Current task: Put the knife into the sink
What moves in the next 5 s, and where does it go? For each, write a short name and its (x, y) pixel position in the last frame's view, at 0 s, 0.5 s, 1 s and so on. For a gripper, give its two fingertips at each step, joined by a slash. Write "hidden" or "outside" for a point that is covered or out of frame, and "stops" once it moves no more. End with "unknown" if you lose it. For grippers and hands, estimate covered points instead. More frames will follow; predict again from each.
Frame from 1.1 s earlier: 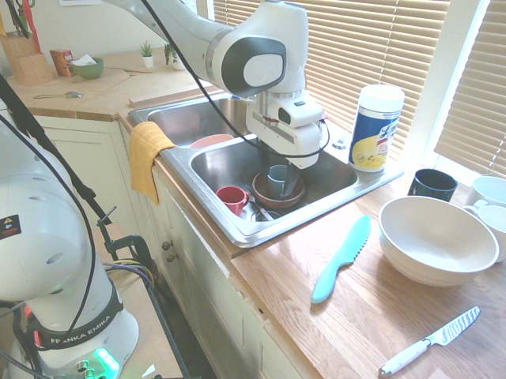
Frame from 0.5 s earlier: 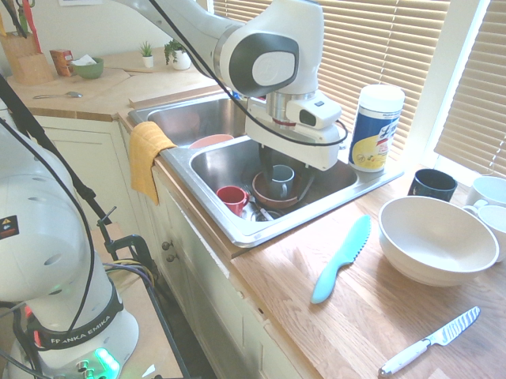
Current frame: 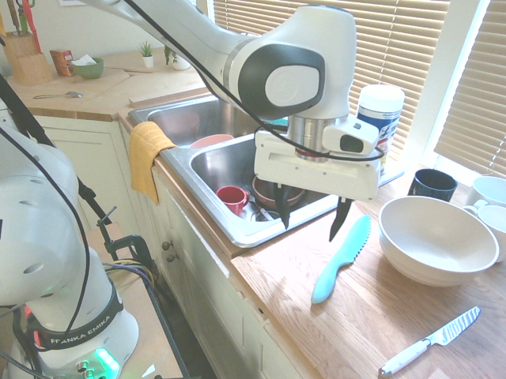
turquoise plastic knife: (342, 257) (342, 257) (342, 257) (342, 257) (342, 258) (342, 259) (341, 257) (340, 232) (341, 177) (315, 148) (286, 156)
gripper: (331, 234)/(289, 222) (340, 246)/(300, 232) (353, 260)/(313, 245) (363, 266)/(323, 249) (358, 266)/(326, 251) (349, 266)/(331, 257) (343, 265)/(336, 261) (341, 241)/(333, 237) (346, 188)/(338, 185) (315, 149)/(311, 147) (281, 157)/(278, 155)

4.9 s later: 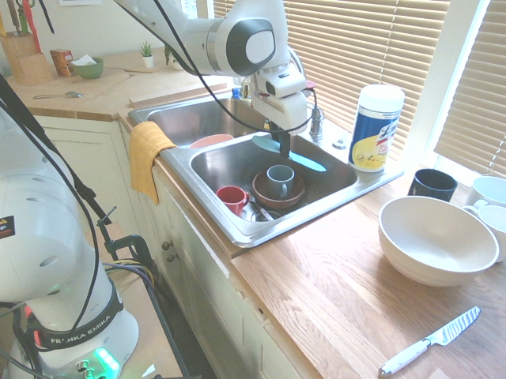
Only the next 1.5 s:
turquoise plastic knife: (288, 153) (278, 176) (277, 193) (276, 210)
gripper: (284, 154)/(281, 152) (275, 176)/(273, 174) (281, 195)/(279, 192) (278, 211)/(275, 208)

